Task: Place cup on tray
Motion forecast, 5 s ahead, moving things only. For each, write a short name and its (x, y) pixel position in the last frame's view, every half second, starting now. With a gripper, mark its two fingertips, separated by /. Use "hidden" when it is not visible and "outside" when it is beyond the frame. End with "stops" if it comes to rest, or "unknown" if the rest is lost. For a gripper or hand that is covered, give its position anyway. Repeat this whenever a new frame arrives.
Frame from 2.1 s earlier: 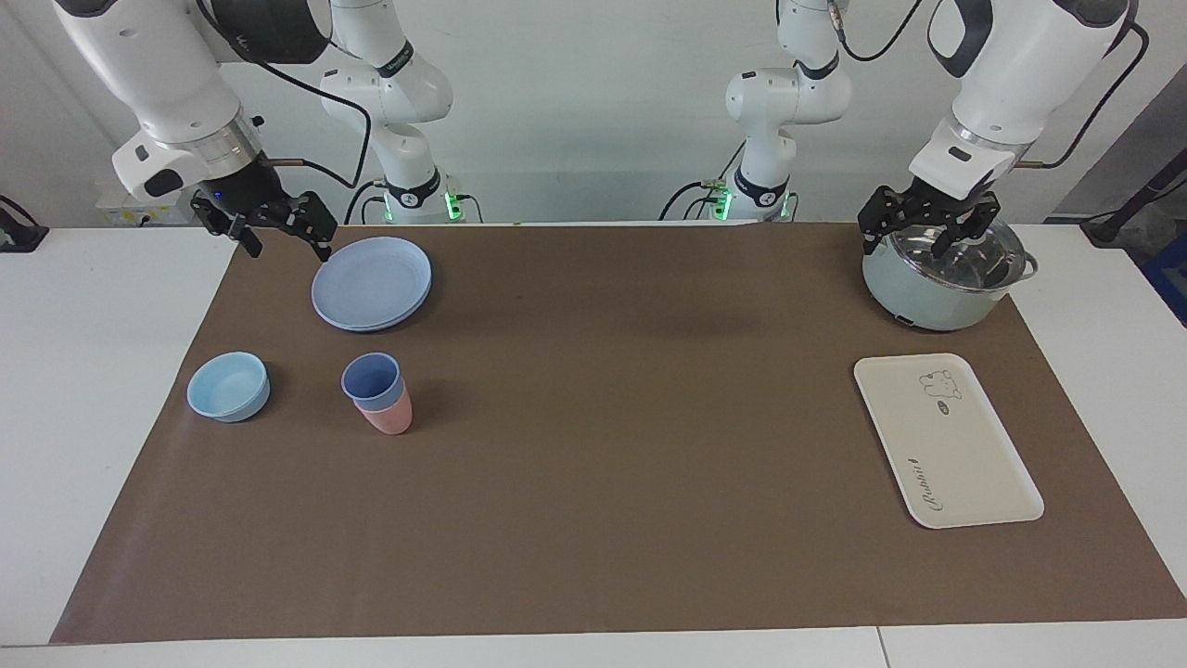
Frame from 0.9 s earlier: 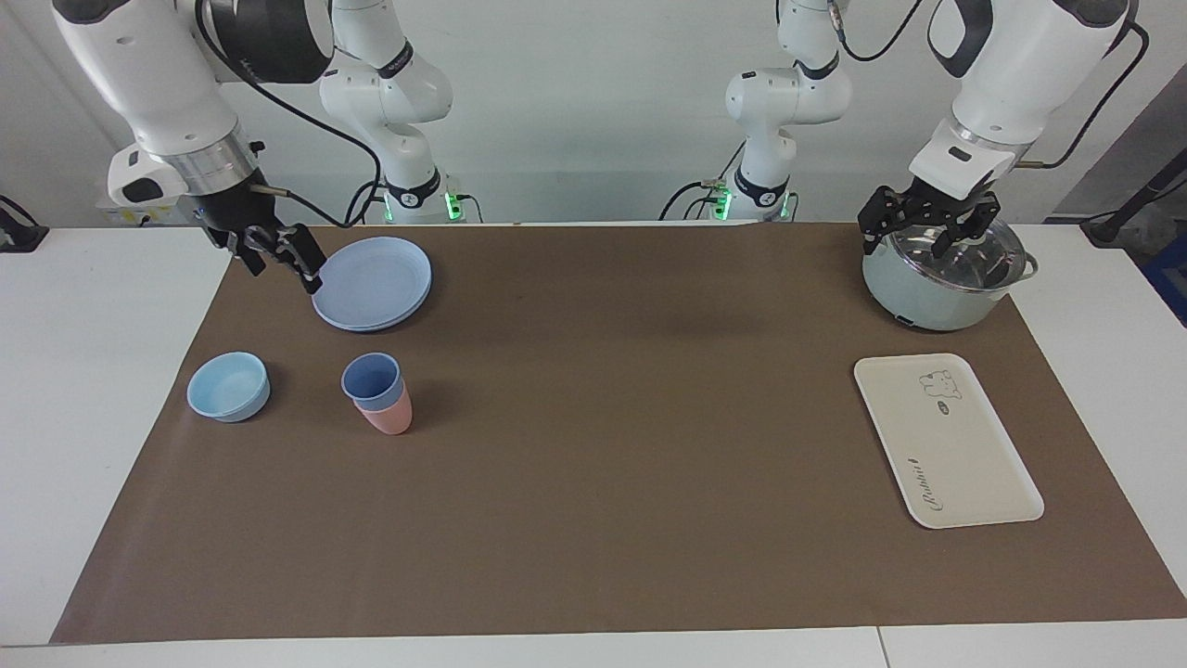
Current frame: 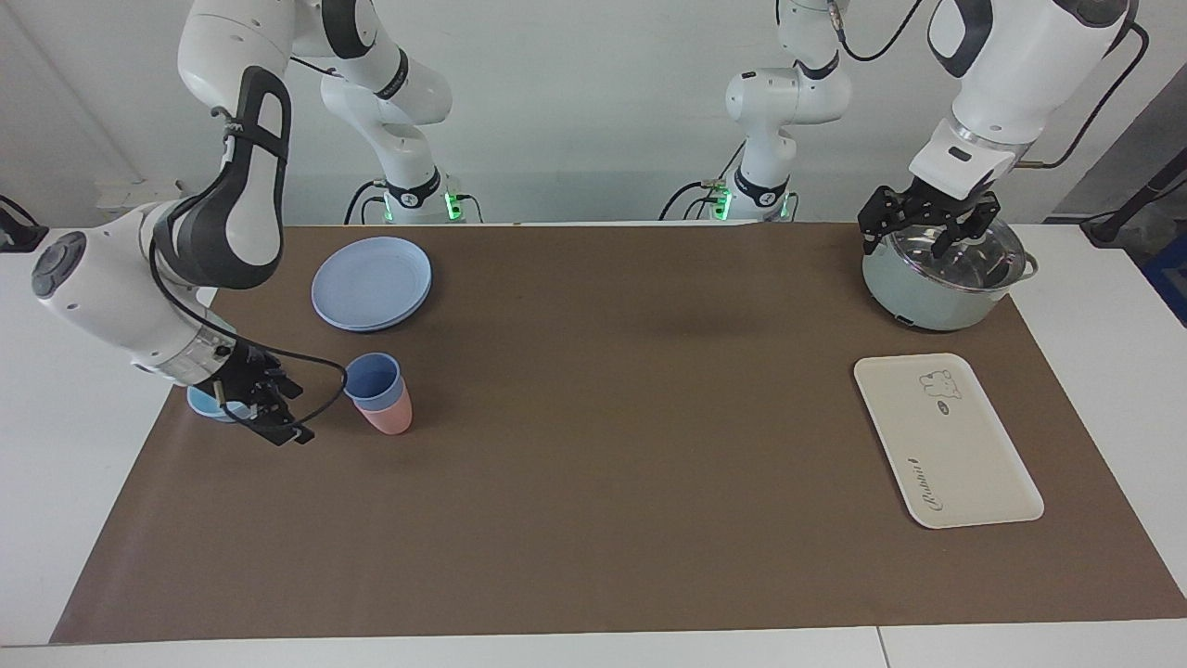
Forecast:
blue cup: (377, 388) (377, 388) (383, 386) (389, 384) (438, 371) (464, 358) (519, 328) (592, 308) (618, 301) (618, 301) (653, 298)
pink cup: (382, 403) (382, 403) (387, 401) (393, 399) (432, 386) (458, 372) (512, 343) (581, 326) (605, 319) stops
robot's left gripper: (872, 249)/(936, 251) (872, 249)/(936, 251) (872, 249)/(936, 251) (872, 249)/(936, 251) (872, 249)/(936, 251) (872, 249)/(936, 251) (868, 249)/(932, 252) (752, 256)/(808, 256) (670, 272)/(708, 271) (625, 312)/(654, 309) (647, 301)/(651, 301)
robot's right gripper: (297, 396)/(308, 437) (339, 407)/(346, 450) (379, 400)/(385, 443) (392, 389)/(398, 432) (438, 386)/(443, 420) (468, 369)/(472, 403) (532, 338)/(534, 377) (602, 321)/(596, 363) (615, 315)/(610, 356) stops

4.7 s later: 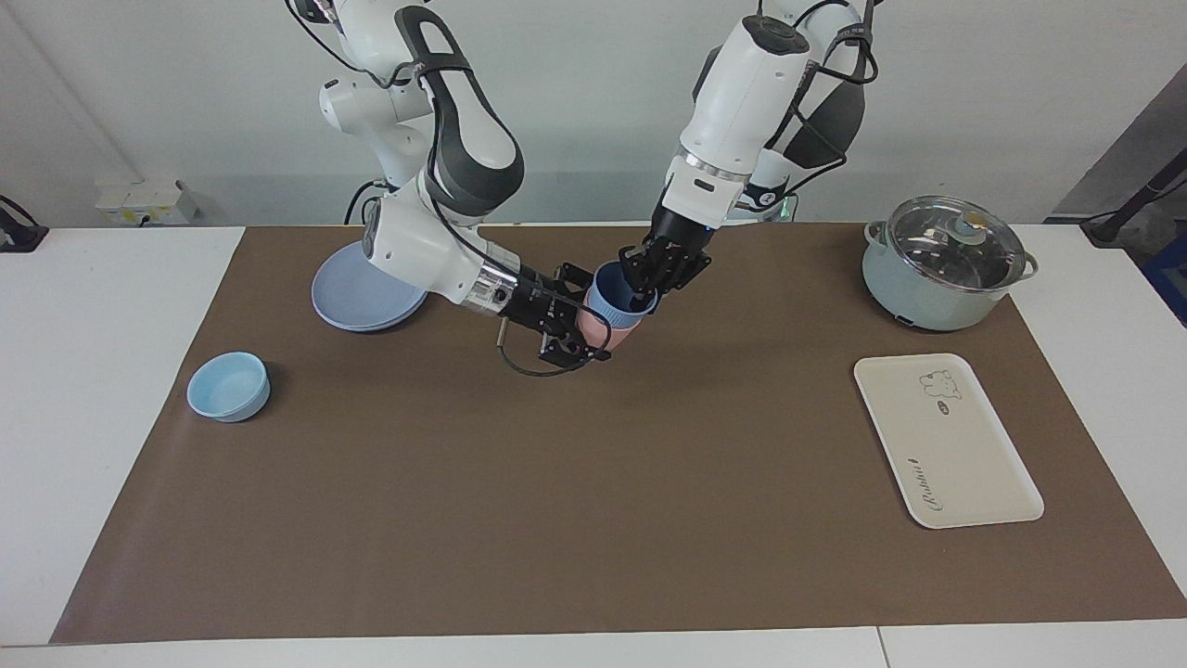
blue cup: (618, 301) (684, 296) (793, 306) (919, 340) (958, 394) (964, 423) (953, 425) stops
pink cup: (605, 319) (605, 320) (577, 326) (511, 336) (455, 356) (435, 376) (445, 386) (452, 393) (449, 397) (440, 401) (436, 400)
robot's left gripper: (640, 310)/(647, 309) (659, 294)/(662, 293) (818, 298)/(821, 297) (954, 350)/(957, 350) (1017, 408)/(1020, 408) (982, 421)/(986, 420) (990, 388)/(1034, 381) (944, 308)/(1011, 310) (899, 276)/(968, 283) (885, 240)/(953, 246) (889, 230)/(954, 235)
robot's right gripper: (615, 315)/(610, 356) (617, 314)/(611, 355) (594, 325)/(588, 366) (513, 336)/(507, 376) (457, 361)/(452, 397) (449, 375)/(444, 411) (457, 386)/(451, 421) (468, 395)/(462, 430) (467, 398)/(459, 432) (462, 405)/(454, 438) (458, 403)/(451, 435)

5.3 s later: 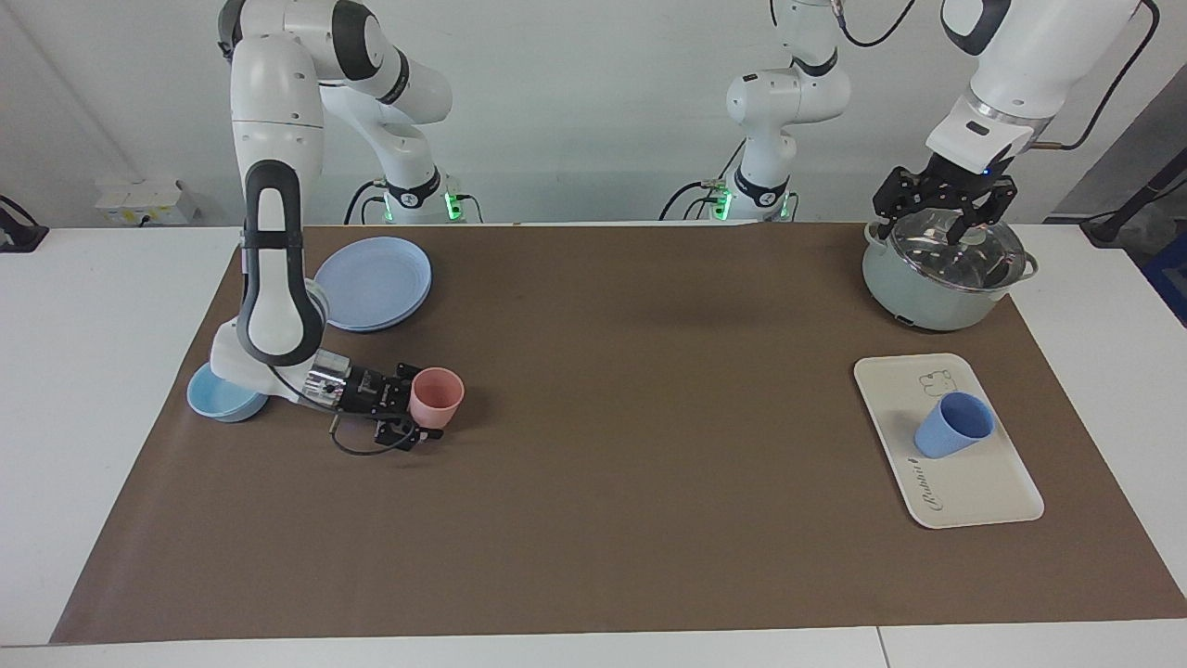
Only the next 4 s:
robot's right gripper: (453, 404)/(446, 436) (447, 404)/(441, 438) (438, 402)/(429, 442) (410, 394)/(406, 434) (319, 370)/(343, 399) (285, 331)/(334, 342) (238, 279)/(301, 285) (227, 256)/(295, 262) (240, 257)/(309, 260)

